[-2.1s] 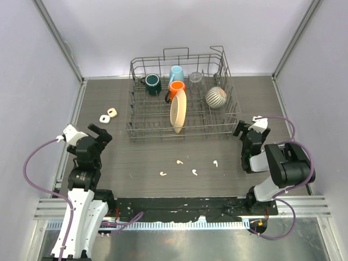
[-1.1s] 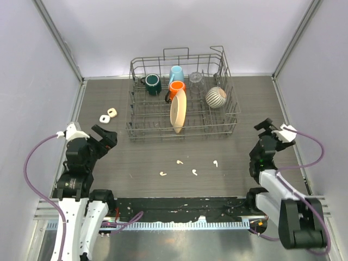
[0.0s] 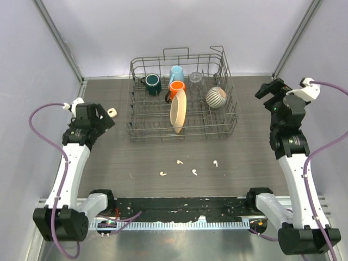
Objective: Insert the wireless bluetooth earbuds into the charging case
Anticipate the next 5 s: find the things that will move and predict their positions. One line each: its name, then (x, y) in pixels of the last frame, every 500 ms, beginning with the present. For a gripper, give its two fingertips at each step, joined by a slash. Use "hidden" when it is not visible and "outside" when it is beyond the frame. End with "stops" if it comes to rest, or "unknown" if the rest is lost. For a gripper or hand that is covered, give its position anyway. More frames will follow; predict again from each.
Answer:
white charging case: hidden hidden (104, 119) (104, 119) (105, 120) (105, 126) (105, 129) (107, 126) (114, 126) (116, 126) (117, 127)
robot's left gripper: (92, 135)/(109, 122) (86, 131)/(99, 119) (95, 123)/(103, 110) (99, 123)/(104, 110) (101, 123)/(106, 114) (102, 128)/(105, 121) (101, 134)/(104, 126) (102, 128)/(104, 119) (110, 128)/(112, 120) (114, 129)/(115, 120) (114, 130)/(115, 121)
robot's right gripper: (264, 85)/(282, 98) (253, 77)/(270, 88) (250, 76)/(267, 88) (251, 76)/(268, 88) (252, 76)/(268, 88) (251, 76)/(268, 87) (224, 83)/(236, 89) (171, 131)/(181, 128) (150, 139)/(160, 134) (129, 137)/(139, 131) (118, 132)/(124, 128)

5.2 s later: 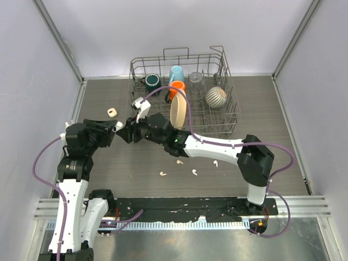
white charging case: (118, 127) (120, 126) (123, 126) (149, 116) (162, 119) (164, 122) (164, 120) (165, 119) (165, 119) (162, 121) (159, 119)
robot's left gripper: (114, 130)/(115, 121) (115, 131)/(116, 122) (115, 134)/(117, 117) (110, 121)/(122, 113) (128, 111)/(137, 118) (159, 121)/(162, 123) (164, 124)/(166, 124) (162, 121)/(165, 121) (163, 120)/(164, 120) (160, 122)/(161, 123) (156, 120)/(157, 121)
robot's right gripper: (117, 133)/(123, 128) (116, 131)/(121, 128) (119, 130)/(122, 127) (153, 117)/(155, 116) (166, 123)/(167, 123) (166, 123)/(167, 123) (167, 121)/(167, 121) (167, 121)/(167, 121) (167, 121)/(167, 121) (168, 117)/(171, 119) (177, 103)/(179, 116)

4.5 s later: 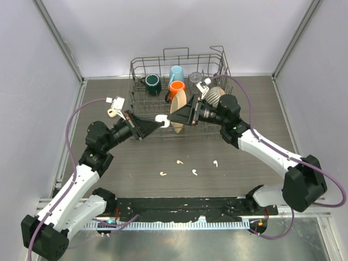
white charging case: (162, 121) (159, 119) (158, 117) (158, 116) (158, 115) (158, 114) (157, 113) (157, 112) (156, 113) (155, 115) (154, 119)
robot's left gripper: (160, 122)/(161, 123) (156, 120)/(157, 121) (156, 118)/(157, 119) (156, 118)/(158, 119) (155, 116)/(157, 117) (155, 115)/(157, 117) (155, 114)/(157, 116) (156, 113)/(157, 115) (155, 113)/(158, 115) (158, 114)/(161, 117) (158, 119)/(160, 122)
robot's right gripper: (168, 117)/(171, 119) (177, 103)/(179, 116) (165, 109)/(168, 126) (160, 109)/(162, 121) (159, 108)/(160, 119) (158, 107)/(159, 120) (157, 108)/(158, 118) (158, 108)/(158, 118) (158, 108)/(158, 118) (155, 111)/(156, 121) (157, 111)/(158, 123)

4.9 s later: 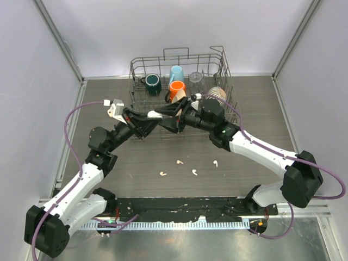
white charging case: (155, 116) (152, 128) (150, 139) (151, 138) (153, 138) (153, 140) (152, 141) (146, 138) (147, 135) stops
robot's left gripper: (158, 115)/(160, 118) (152, 129)/(154, 133) (153, 135)/(156, 140) (156, 136)/(158, 142) (157, 136)/(159, 141) (156, 136)/(158, 142) (156, 141)/(158, 147) (150, 136)/(153, 141) (152, 134)/(155, 138) stops
robot's right gripper: (155, 112)/(156, 122) (171, 110)/(175, 117) (162, 139)/(171, 134) (159, 143)/(167, 137) (159, 142)/(167, 136) (156, 140)/(164, 137) (156, 124)/(163, 123) (157, 127)/(163, 127) (152, 137)/(156, 139) (150, 136)/(154, 140) (150, 136)/(151, 138)

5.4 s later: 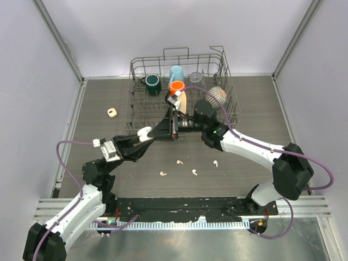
white charging case: (145, 134) (146, 132) (148, 133) (144, 137) (140, 142) (139, 144) stops
robot's left gripper: (149, 132)/(152, 138) (149, 132)/(151, 136) (150, 133)/(153, 137) (141, 140)/(144, 145) (140, 143)/(143, 148) (142, 143)/(145, 148) stops
robot's right gripper: (149, 135)/(150, 138) (149, 134)/(150, 136) (153, 132)/(157, 137) (196, 133)/(213, 136) (206, 160)/(224, 164) (208, 160)/(222, 163) (209, 161)/(219, 163) (209, 163)/(216, 165) (213, 160)/(221, 162) stops

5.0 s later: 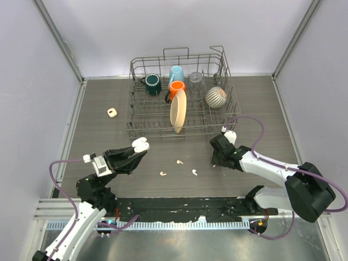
white charging case: (140, 145) (141, 145) (142, 145) (141, 141) (141, 141) (141, 141) (141, 141) (141, 141) (142, 141) (143, 140) (144, 139)
white earbud: (215, 165) (215, 165) (213, 165) (202, 149) hidden (210, 176) (209, 176) (209, 176) (208, 176) hidden (165, 134)
robot's right gripper: (214, 161)/(219, 162) (214, 161)/(218, 161) (213, 161)/(216, 161) (201, 142)/(204, 142) (208, 159)/(211, 159) (210, 169)/(213, 169) (208, 170)/(211, 170) (207, 171)/(213, 171) (208, 171)/(211, 171) (190, 128)/(194, 126) (161, 134)/(164, 130)

